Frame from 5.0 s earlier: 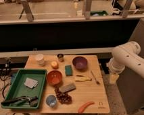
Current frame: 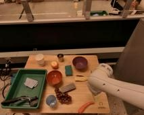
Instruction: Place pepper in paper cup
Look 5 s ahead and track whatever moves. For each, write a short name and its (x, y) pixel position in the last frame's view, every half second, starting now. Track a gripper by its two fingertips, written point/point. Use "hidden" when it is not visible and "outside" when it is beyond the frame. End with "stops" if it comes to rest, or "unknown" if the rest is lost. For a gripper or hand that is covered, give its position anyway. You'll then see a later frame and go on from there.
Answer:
orange chili pepper: (85, 107) (84, 105) (84, 103) (83, 101) (82, 99) (81, 98) (81, 96) (80, 94) (79, 92) (79, 90) (78, 89)
robot's right gripper: (96, 101)/(86, 84) (95, 102)/(85, 85) (94, 104)/(84, 89) (93, 106)/(83, 91) (92, 109)/(83, 96) (89, 106)/(85, 99) (87, 102)/(86, 100) (86, 99)/(85, 97) (85, 94)/(84, 93) (83, 90)/(82, 89) (81, 85)/(80, 84)

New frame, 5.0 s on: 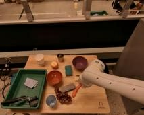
orange chili pepper: (78, 89) (75, 85) (72, 82) (69, 79) (66, 76) (63, 73) (60, 70) (57, 67) (54, 64) (51, 60) (48, 57)
robot's right gripper: (81, 85)/(80, 84) (79, 81)/(79, 80) (77, 76)/(76, 75) (73, 72)/(72, 71) (69, 68)/(68, 67) (66, 65)/(65, 64) (63, 62)/(62, 62) (60, 60)/(59, 59) (57, 58)/(56, 57) (54, 56)/(53, 55) (51, 55)/(50, 54)

